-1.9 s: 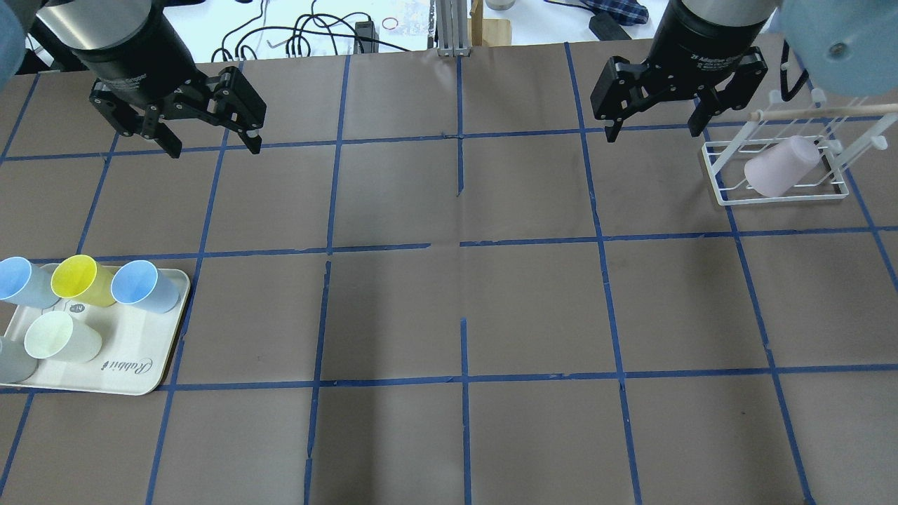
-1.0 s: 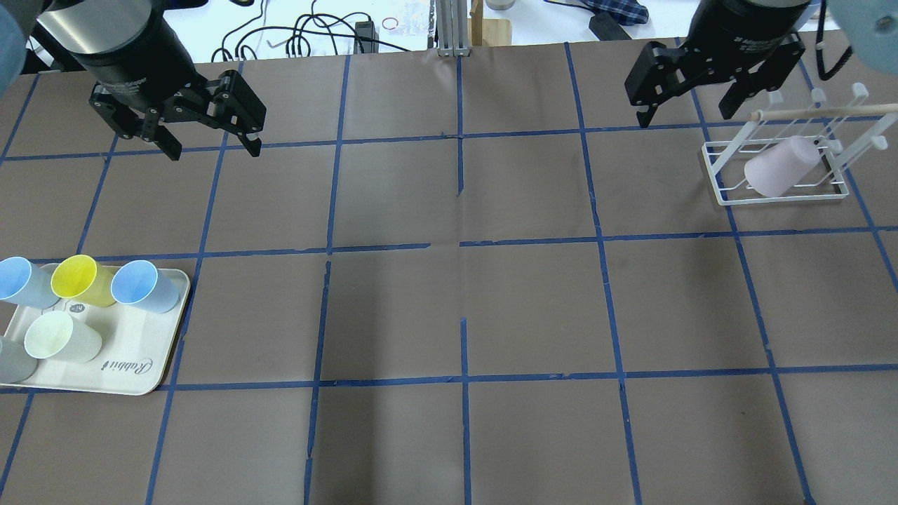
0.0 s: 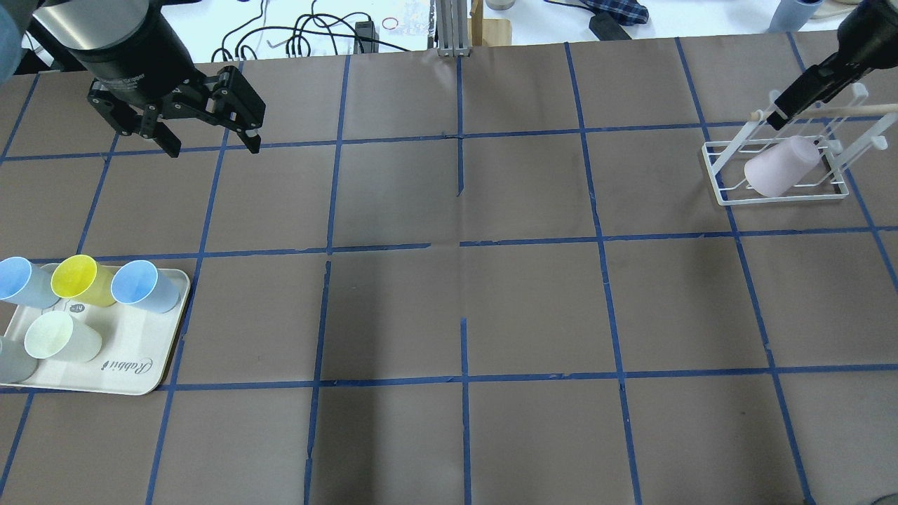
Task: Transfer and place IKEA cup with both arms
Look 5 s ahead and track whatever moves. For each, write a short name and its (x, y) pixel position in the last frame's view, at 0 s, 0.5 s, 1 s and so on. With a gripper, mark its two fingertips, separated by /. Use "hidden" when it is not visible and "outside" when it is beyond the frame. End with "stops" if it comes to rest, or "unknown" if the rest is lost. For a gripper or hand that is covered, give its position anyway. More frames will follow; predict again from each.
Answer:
pink cup: (782, 166) (782, 166) (782, 166) (780, 166) (775, 167) (779, 162) (800, 142) (818, 126) (760, 133) (685, 155) (604, 170)
robot's left gripper: (180, 151)/(254, 148) (181, 152)/(255, 148) (183, 154)/(257, 150) (184, 155)/(258, 152) (186, 157)/(259, 153) (186, 156)/(259, 152) (186, 155)/(259, 151) (191, 149)/(264, 143) (193, 158)/(261, 142) (209, 185)/(245, 136) (326, 174)/(333, 108)
robot's right gripper: (788, 132)/(827, 103) (804, 155)/(831, 121) (796, 162)/(821, 129) (786, 170)/(810, 138) (781, 173)/(803, 143) (784, 168)/(801, 145) (806, 149)/(825, 123) (828, 130)/(851, 102) (766, 126)/(788, 109) (683, 152)/(695, 152) (599, 167)/(609, 168)

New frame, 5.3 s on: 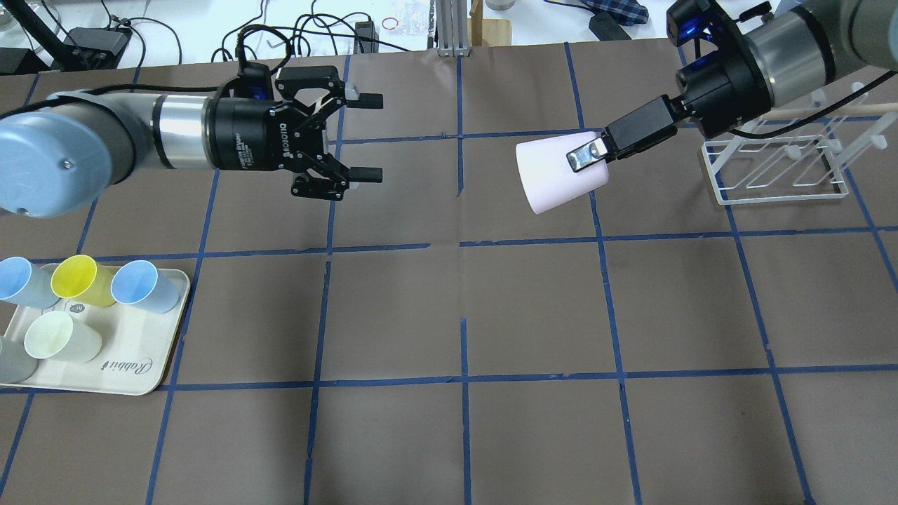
pink cup: (561, 171) (531, 148) (507, 136) (492, 137) (487, 140) (487, 140) (485, 135) (474, 138) (430, 186) (346, 263) (224, 304)
robot's left gripper: (385, 171)/(387, 104) (443, 189)/(435, 128) (464, 189)/(450, 129) (488, 183)/(471, 122) (493, 178)/(480, 127) (496, 166)/(489, 138) (494, 153)/(493, 150) (490, 152)/(490, 149) (430, 195)/(430, 193) (348, 271)/(349, 270) (211, 301)/(213, 302)
robot's right gripper: (571, 164)/(581, 166) (538, 142)/(546, 145) (519, 128)/(528, 132) (500, 132)/(509, 136) (496, 134)/(506, 138) (496, 135)/(505, 139) (496, 134)/(506, 139) (505, 124)/(517, 129) (531, 126)/(544, 131) (566, 183)/(587, 184) (606, 208)/(643, 204)

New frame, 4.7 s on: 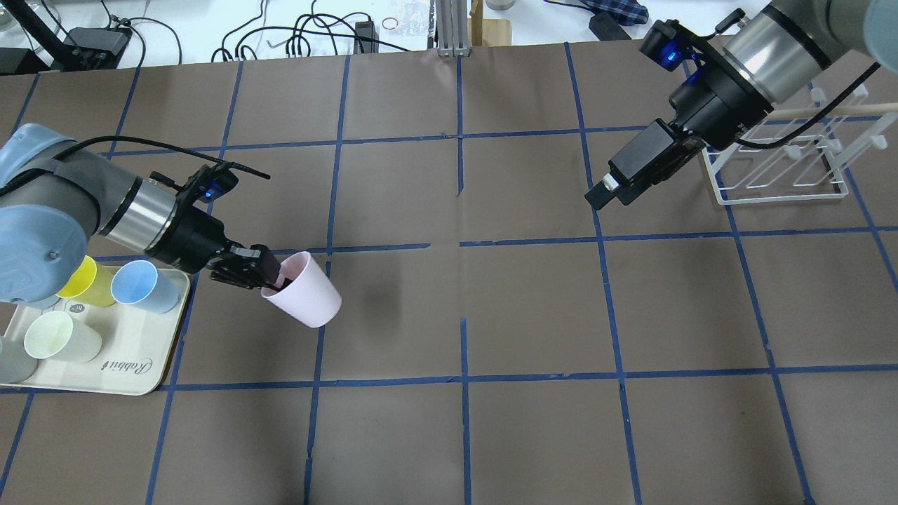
pink cup: (303, 290) (171, 313) (138, 329) (116, 343) (111, 350) (113, 354) (117, 360) stops
robot's left gripper: (297, 290)/(298, 289) (161, 308)/(163, 308) (113, 322)/(115, 323) (109, 332)/(110, 334) (104, 339)/(105, 340) (107, 344)/(108, 346) (109, 345)/(112, 349) (98, 339)/(114, 353) (79, 331)/(102, 343) (55, 291)/(86, 301) (98, 239)/(153, 244)
robot's right gripper: (587, 202)/(613, 199) (610, 207)/(654, 203) (604, 203)/(666, 192) (597, 162)/(669, 152) (600, 141)/(675, 135) (600, 136)/(675, 132) stops

